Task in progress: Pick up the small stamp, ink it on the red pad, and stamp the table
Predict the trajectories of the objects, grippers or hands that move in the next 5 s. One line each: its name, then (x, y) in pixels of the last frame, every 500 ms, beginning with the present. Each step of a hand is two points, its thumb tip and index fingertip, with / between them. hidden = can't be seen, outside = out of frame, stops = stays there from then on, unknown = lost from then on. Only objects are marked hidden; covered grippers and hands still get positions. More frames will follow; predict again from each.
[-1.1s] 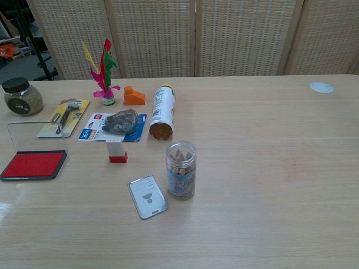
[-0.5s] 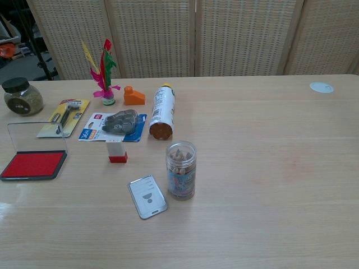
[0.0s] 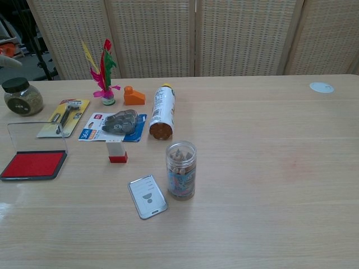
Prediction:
small white stamp with red base: (117, 151) (117, 151) (117, 151) (117, 151) (117, 151) (116, 150) (111, 144) (98, 130) (46, 138) (13, 149) (17, 156)
grey five-fingered robot hand: (0, 96)/(21, 65) (80, 137)/(96, 107) (96, 136)/(105, 119) (105, 143)/(113, 129) (112, 146)/(118, 135) (113, 147)/(117, 138) (108, 141)/(111, 133) (93, 126)/(97, 118) (38, 132)/(44, 126) (5, 143)/(10, 138) (10, 149)/(14, 144)

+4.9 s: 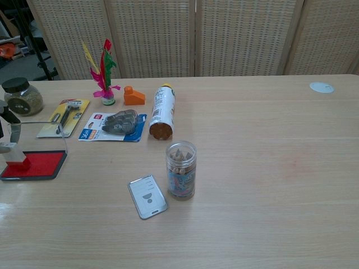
small white stamp with red base: (16, 156) (22, 154) (25, 157) (26, 158) (26, 158) (24, 153) (27, 152) (41, 167) (50, 178) (53, 182) (54, 183)
grey five-fingered robot hand: (8, 150)/(13, 145) (15, 148)/(20, 143) (20, 152)/(25, 147) (22, 155)/(26, 149) (23, 157)/(27, 151) (20, 153)/(24, 146) (21, 151)/(26, 144) (35, 167)/(42, 159) (44, 177)/(51, 169) (48, 181)/(54, 173) (49, 182)/(56, 174)

